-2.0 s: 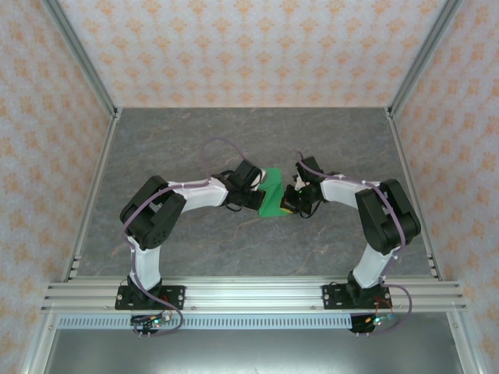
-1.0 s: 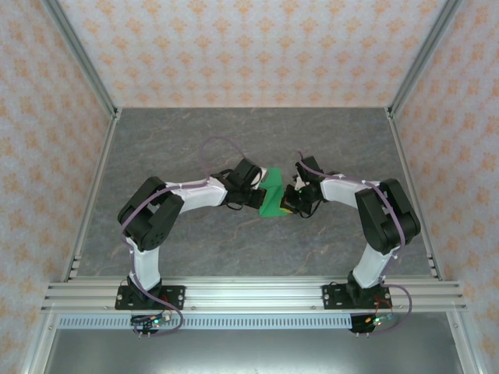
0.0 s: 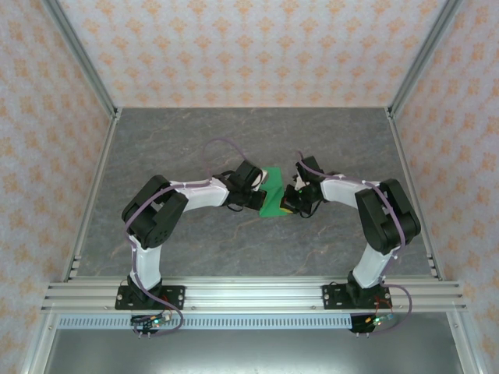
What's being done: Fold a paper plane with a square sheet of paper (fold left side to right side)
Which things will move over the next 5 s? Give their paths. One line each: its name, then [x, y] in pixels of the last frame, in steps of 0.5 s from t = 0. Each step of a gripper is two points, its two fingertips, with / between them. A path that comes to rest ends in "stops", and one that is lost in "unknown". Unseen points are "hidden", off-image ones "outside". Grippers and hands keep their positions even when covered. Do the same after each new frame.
robot's left gripper: [261, 201]/[261, 201] [261, 201]/[261, 201] [261, 201]/[261, 201] [261, 201]/[261, 201] [261, 200]/[262, 201] [256, 187]/[264, 190] [267, 205]/[272, 207] [265, 211]/[270, 212] [264, 212]/[266, 213] [257, 218]/[258, 219] [263, 204]/[264, 204]
robot's right gripper: [282, 208]/[282, 209] [274, 192]/[275, 192] [268, 192]/[268, 192] [272, 196]/[272, 196] stops

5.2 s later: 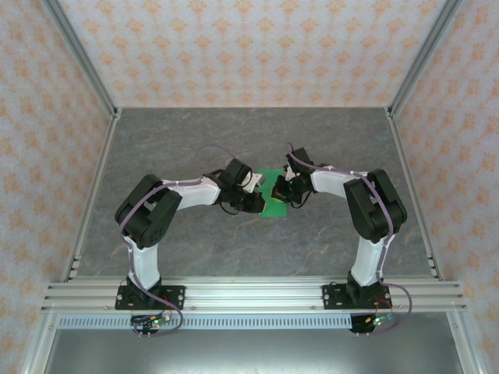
robot's left gripper: [263, 209]/[264, 209] [263, 211]/[264, 212] [264, 211]/[264, 211] [264, 211]/[264, 211] [263, 212]/[263, 212] [263, 212]/[263, 212] [262, 212]/[263, 212] [257, 218]/[258, 218] [244, 203]/[253, 204] [259, 190]/[269, 190] [264, 189]/[265, 189]
robot's right gripper: [273, 198]/[274, 198] [272, 198]/[272, 198] [269, 204]/[270, 204] [268, 204]/[268, 205] [271, 203]/[271, 203] [281, 194]/[282, 194] [282, 194]/[282, 194] [283, 191]/[284, 191] [283, 182]/[288, 185] [289, 183]/[300, 189] [284, 187]/[293, 194]

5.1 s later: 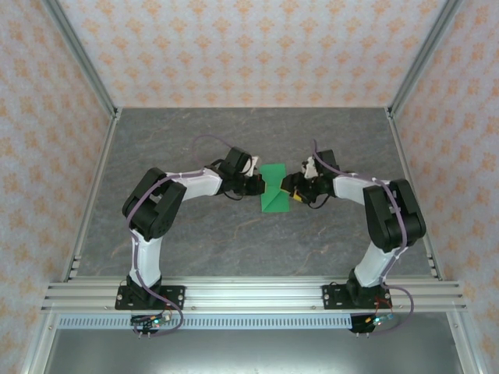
green paper sheet: [274, 189] [274, 186] [277, 166] [268, 130] [258, 115] [258, 126] [259, 155] [246, 182] [249, 193] stops
robot's left gripper: [264, 189]/[264, 189] [260, 190]/[262, 190] [225, 170]/[243, 165] [235, 140]/[244, 133] [248, 132]/[251, 127] [247, 135]/[248, 135] [248, 176]/[249, 176] [242, 191]/[243, 191] [254, 199]/[260, 202] [238, 184]/[259, 185] [233, 194]/[247, 189]
robot's right gripper: [281, 188]/[290, 195] [273, 187]/[278, 190] [282, 165]/[282, 165] [273, 125]/[273, 125] [262, 116]/[262, 116] [263, 126]/[268, 130] [319, 139]/[344, 147] [354, 143]/[385, 156] [354, 147]/[387, 159] [324, 152]/[353, 159] [277, 164]/[300, 167]

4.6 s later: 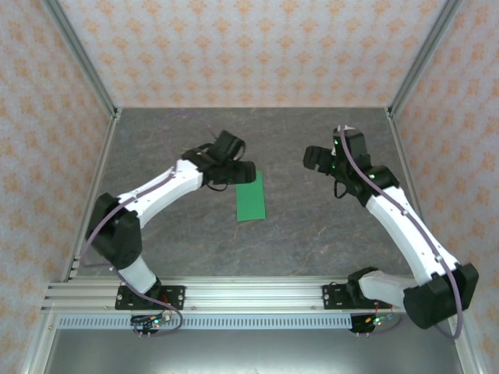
robot's left gripper: [230, 177]/[251, 176] [235, 194]/[248, 190] [233, 198]/[247, 193] [232, 200]/[246, 195] [237, 199]/[250, 194] [241, 198]/[246, 195] [242, 199]/[242, 199] [244, 200]/[244, 199] [244, 200]/[244, 199] [242, 202]/[244, 201] [224, 198]/[237, 192]
robot's right gripper: [311, 154]/[339, 159] [275, 165]/[296, 168] [255, 176]/[270, 184] [245, 168]/[259, 176] [246, 171]/[260, 178] [246, 172]/[260, 178] [257, 170]/[275, 173] [245, 225]/[262, 210] [241, 226]/[252, 211] [247, 220]/[248, 219] [248, 221]/[248, 221]

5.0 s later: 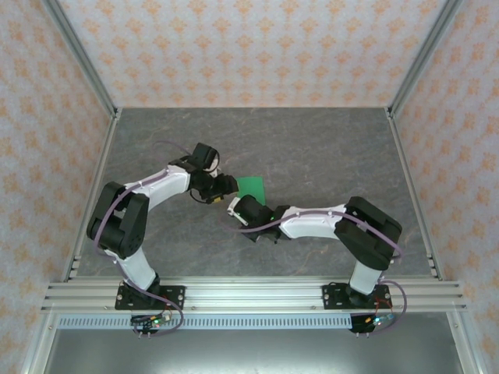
robot's left gripper: [223, 198]/[236, 192] [248, 182]/[252, 181] [256, 187]/[258, 186] stops
robot's right gripper: [248, 221]/[248, 221] [248, 220]/[249, 220] [247, 218]/[247, 217] [254, 210]/[255, 209] [257, 209]/[257, 208] stops

